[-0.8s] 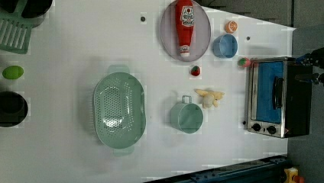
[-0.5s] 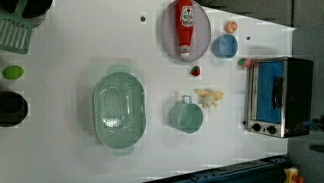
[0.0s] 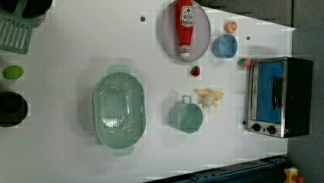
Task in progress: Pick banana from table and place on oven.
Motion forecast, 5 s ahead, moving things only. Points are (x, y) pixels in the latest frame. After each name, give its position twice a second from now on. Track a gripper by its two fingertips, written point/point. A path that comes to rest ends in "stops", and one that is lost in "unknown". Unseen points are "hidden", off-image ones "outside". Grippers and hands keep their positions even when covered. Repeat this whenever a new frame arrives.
peeled toy banana: (210, 98) (210, 98) (210, 98) (210, 98) (209, 100) (214, 92) (257, 87) (295, 92) (311, 99) (314, 98) (317, 93)
black robot gripper: outside (256, 94)/(268, 114) (228, 88)/(240, 105) (210, 89)/(221, 104) (199, 99)/(210, 109) (207, 91)/(215, 97) (249, 86)/(258, 92) (287, 89)/(298, 96) (303, 97)/(316, 104) (308, 96)/(319, 103) (310, 91)/(322, 97)

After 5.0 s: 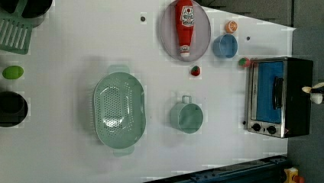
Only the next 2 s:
peeled toy banana: (316, 93) (307, 98) stops
black robot gripper: (310, 91)/(322, 97) (305, 85)/(312, 100) outside outside (294, 105)/(298, 123)

